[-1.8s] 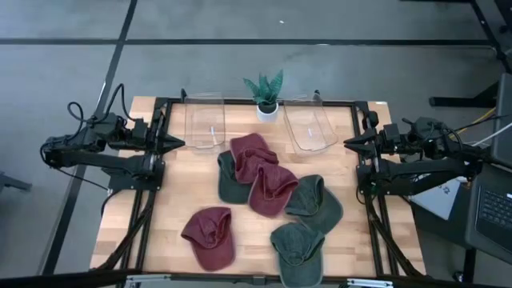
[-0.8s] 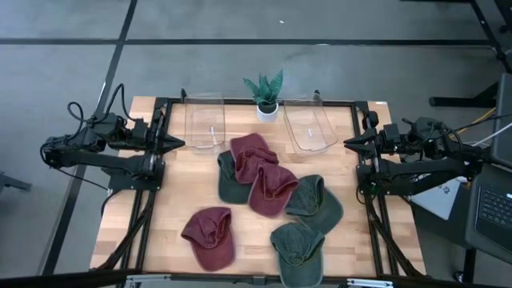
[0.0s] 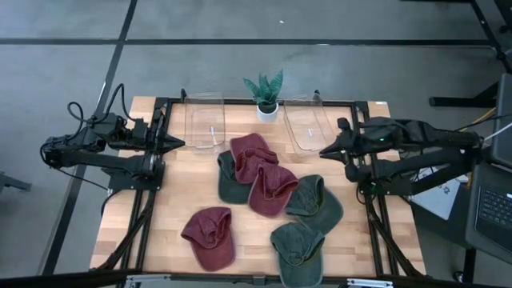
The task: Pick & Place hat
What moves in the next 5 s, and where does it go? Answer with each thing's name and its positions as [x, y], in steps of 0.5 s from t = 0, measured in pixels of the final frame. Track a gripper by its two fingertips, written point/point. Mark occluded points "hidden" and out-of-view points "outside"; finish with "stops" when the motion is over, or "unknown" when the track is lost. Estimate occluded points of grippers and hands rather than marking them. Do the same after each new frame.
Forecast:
green baseball cap: [314, 204] [314, 204] [314, 204] [314, 204] [314, 204] [314, 204] [315, 204] [315, 205] [316, 206] [322, 207] [329, 204]
maroon baseball cap: [272, 190] [272, 190] [272, 190] [272, 190] [272, 190] [272, 190] [272, 190] [272, 190] [271, 190] [278, 190] [284, 188]
robot's right gripper: [320, 155]/[320, 153] [312, 165]/[312, 163] [306, 190]/[305, 188] [306, 207]/[307, 206] [311, 195]/[312, 193] [310, 195]/[313, 186] [302, 191]/[301, 179] [298, 188]/[297, 177] [298, 194]/[297, 185] [306, 190]/[306, 190] [314, 187]/[314, 186]

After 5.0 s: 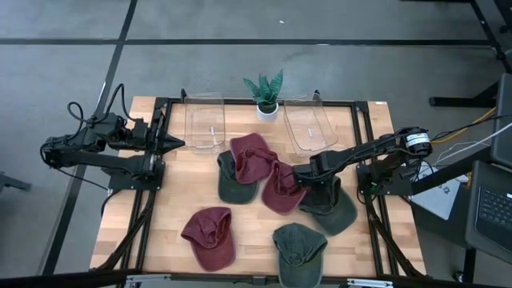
green baseball cap: [329, 204] [331, 205] [331, 207] [331, 208] [324, 195] [298, 184] [279, 181] [272, 181] [264, 181] [262, 185] [264, 187]
maroon baseball cap: [284, 188] [286, 188] [287, 188] [287, 188] [284, 185] [276, 184] [272, 188] [272, 192] [271, 197] stops
robot's right gripper: [314, 187]/[314, 186] [316, 188]/[317, 186] [316, 190]/[318, 186] [319, 190]/[319, 189] [324, 179]/[325, 179] [302, 169]/[302, 169] [265, 162]/[265, 162] [252, 144]/[252, 144] [256, 172]/[256, 171] [272, 201]/[272, 196] [282, 211]/[284, 202]

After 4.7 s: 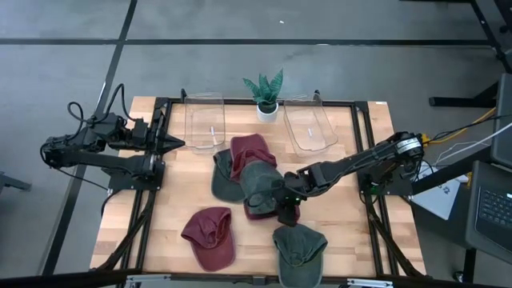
green baseball cap: [262, 187] [265, 187] [263, 187] [263, 187] [263, 187] [263, 186] [262, 179] [272, 153] [290, 132] [302, 124] [300, 119]
robot's right gripper: [277, 211]/[279, 203] [284, 205]/[288, 200] [280, 197]/[286, 199] [268, 204]/[275, 205] [273, 205]/[281, 205] [269, 200]/[271, 201] [265, 183]/[265, 183] [274, 148]/[274, 147] [297, 122]/[297, 122] [311, 112]/[311, 112] [306, 105]/[306, 105]

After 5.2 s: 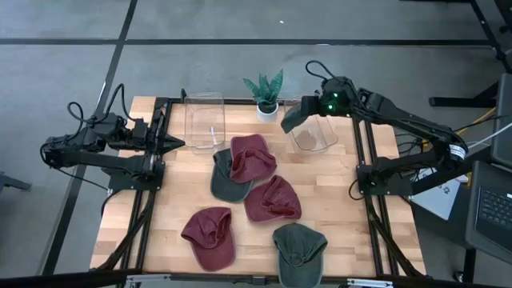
green baseball cap: [297, 117] [298, 117] [302, 116] [304, 121] [308, 128] [308, 123] [302, 120] [295, 117] stops
robot's right gripper: [305, 104]/[305, 104] [304, 109]/[304, 109] [311, 101]/[311, 102] [311, 108]/[311, 108] [312, 115]/[312, 115] [313, 113]/[313, 113] [313, 116]/[316, 112] [314, 118]/[317, 115] [306, 143]/[308, 134] [300, 174]/[301, 165] [302, 200]/[305, 194]

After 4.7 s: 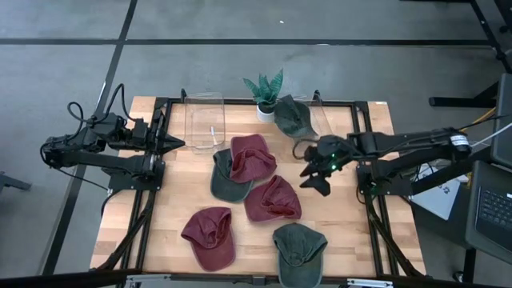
robot's right gripper: [300, 186]/[300, 176] [306, 208]/[311, 202] [328, 237]/[332, 229] [348, 255]/[349, 244] [354, 260]/[355, 249] [351, 266]/[353, 255] [350, 276]/[351, 264] [342, 269]/[345, 258] [330, 264]/[335, 254] [317, 269]/[322, 261] [316, 264]/[318, 259]

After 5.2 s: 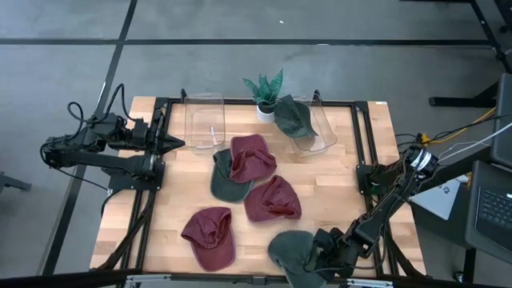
green baseball cap: [298, 258] [296, 252] [289, 244] [276, 229] [271, 215] [280, 214] [299, 219] stops
robot's right gripper: [317, 262]/[317, 261] [314, 247]/[314, 247] [308, 232]/[308, 232] [296, 216]/[296, 216] [289, 196]/[288, 196] [297, 197]/[297, 197] [307, 199]/[307, 198] [309, 197]/[308, 191] [309, 201]/[311, 191] [311, 221]/[316, 212] [307, 246]/[305, 233]

